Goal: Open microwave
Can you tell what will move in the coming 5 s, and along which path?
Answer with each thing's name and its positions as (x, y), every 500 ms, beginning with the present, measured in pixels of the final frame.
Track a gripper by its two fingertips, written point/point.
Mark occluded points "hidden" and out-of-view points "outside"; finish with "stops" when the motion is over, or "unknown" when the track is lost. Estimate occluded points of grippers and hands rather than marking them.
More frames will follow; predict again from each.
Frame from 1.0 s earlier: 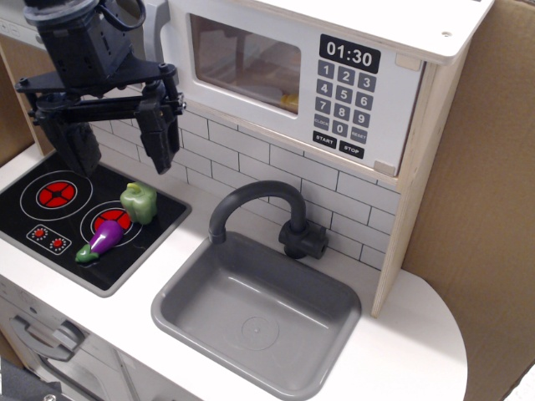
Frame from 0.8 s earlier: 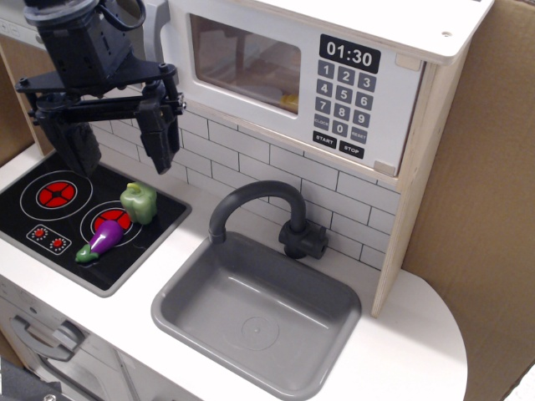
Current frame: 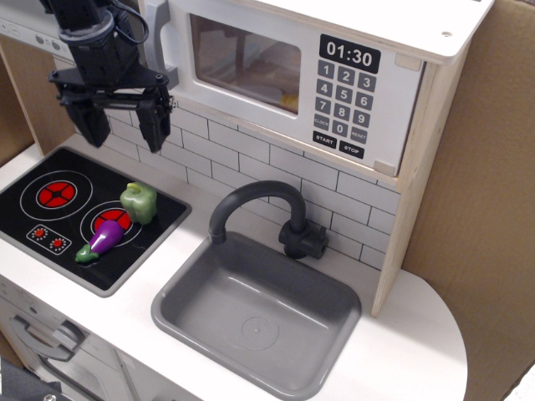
white microwave door: (274, 77) (274, 77) (274, 77) (272, 80) (270, 82) (266, 87) (261, 92) (256, 97) (253, 100) (248, 120) (257, 164)
black robot gripper: (98, 147)/(155, 152) (111, 101)/(160, 114) (120, 63)/(168, 74) (123, 66)/(158, 75) (127, 69)/(147, 76) outside outside outside (97, 17)/(159, 13) (103, 93)/(164, 99) (132, 146)/(196, 152)

